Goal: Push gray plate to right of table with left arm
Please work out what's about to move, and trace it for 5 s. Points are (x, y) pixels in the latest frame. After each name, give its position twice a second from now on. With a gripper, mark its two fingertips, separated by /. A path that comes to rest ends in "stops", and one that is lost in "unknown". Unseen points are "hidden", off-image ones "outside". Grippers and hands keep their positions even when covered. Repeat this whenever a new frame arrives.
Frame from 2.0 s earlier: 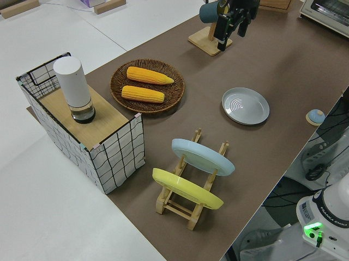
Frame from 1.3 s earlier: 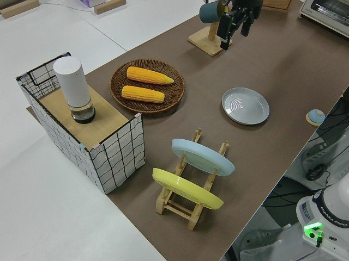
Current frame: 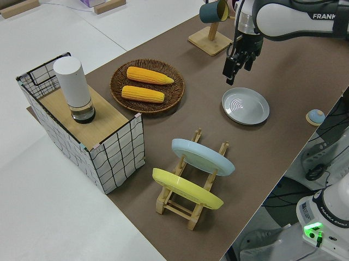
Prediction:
gray plate: (245, 106) (245, 106) (245, 106) (245, 106) (245, 106) (245, 106) (246, 106) (246, 106) (253, 97) (261, 89) (270, 79)
black robot gripper: (230, 84)/(247, 70) (230, 95)/(247, 81) (230, 106)/(247, 92) (229, 114)/(245, 100) (227, 122)/(243, 108) (226, 123)/(242, 110) (229, 122)/(238, 113) (231, 120)/(234, 116) (240, 111)/(243, 108) (250, 102)/(252, 99) (260, 92)/(262, 89)

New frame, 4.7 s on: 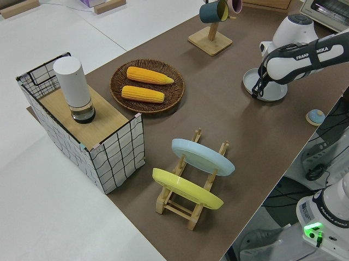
gray plate: (265, 85) (274, 74) (282, 66) (291, 58) (292, 54) stops
black robot gripper: (254, 97)/(256, 95) (265, 87)/(268, 84) (276, 78)/(277, 76) (286, 70)/(287, 67) (287, 68)/(291, 64) (286, 67)/(291, 61) (282, 68)/(289, 59) (278, 68)/(288, 57) (267, 66)/(279, 55) (255, 64)/(269, 53) (244, 61)/(259, 49)

